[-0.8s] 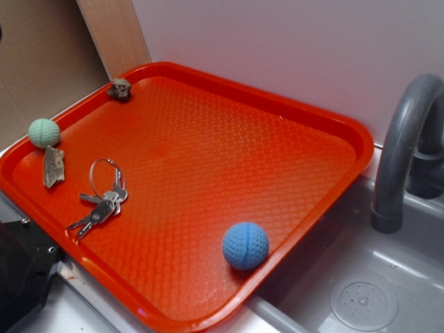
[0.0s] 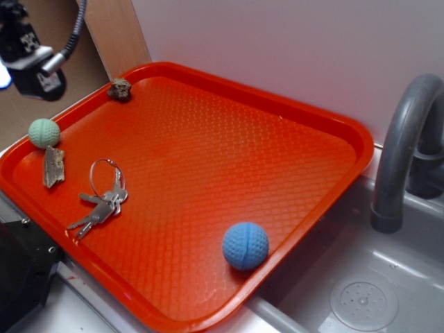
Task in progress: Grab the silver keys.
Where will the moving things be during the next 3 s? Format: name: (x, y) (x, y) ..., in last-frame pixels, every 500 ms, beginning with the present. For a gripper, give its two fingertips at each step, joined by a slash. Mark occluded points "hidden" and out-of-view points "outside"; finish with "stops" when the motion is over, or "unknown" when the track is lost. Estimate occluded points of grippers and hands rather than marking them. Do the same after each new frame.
silver keys on a ring: (104, 203) (104, 203) (104, 203) (87, 174) (58, 125) (30, 76) (12, 47)
robot's right gripper: (6, 77)/(46, 85) (56, 122)/(97, 121) (87, 160)/(125, 165) (121, 179)/(141, 183) (118, 166)/(129, 168) (78, 77)/(87, 82) outside

